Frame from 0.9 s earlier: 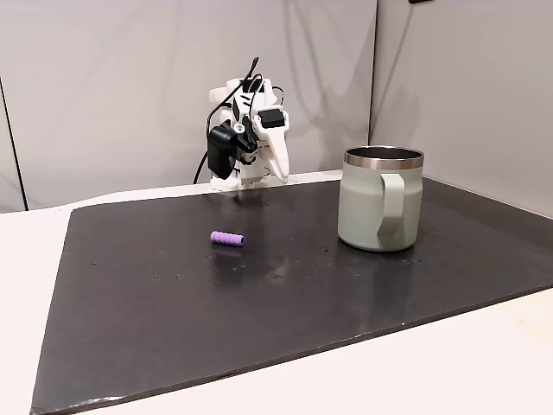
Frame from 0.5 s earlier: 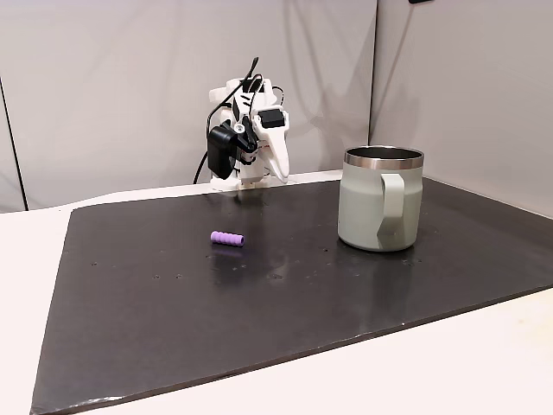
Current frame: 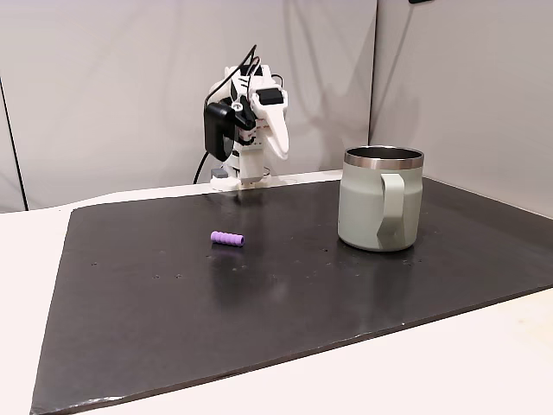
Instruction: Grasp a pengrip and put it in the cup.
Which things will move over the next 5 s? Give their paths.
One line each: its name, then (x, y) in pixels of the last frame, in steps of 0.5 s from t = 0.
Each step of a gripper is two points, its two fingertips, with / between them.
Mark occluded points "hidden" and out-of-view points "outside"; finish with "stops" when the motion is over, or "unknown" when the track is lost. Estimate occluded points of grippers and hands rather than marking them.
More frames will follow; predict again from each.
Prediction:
purple pen grip: (227, 239) (227, 239) (227, 239) (227, 239) (227, 239) (232, 233) (234, 205) (283, 130) (342, 113) hidden hidden
white robot gripper: (286, 152)/(284, 158) (255, 122)/(255, 128) (218, 159)/(227, 170) (214, 209)/(225, 202) (219, 243)/(228, 227) (221, 239)/(226, 232) (222, 211)/(227, 204) (271, 133)/(271, 130) (334, 117)/(327, 114) (372, 122)/(356, 126) (397, 131)/(373, 142)

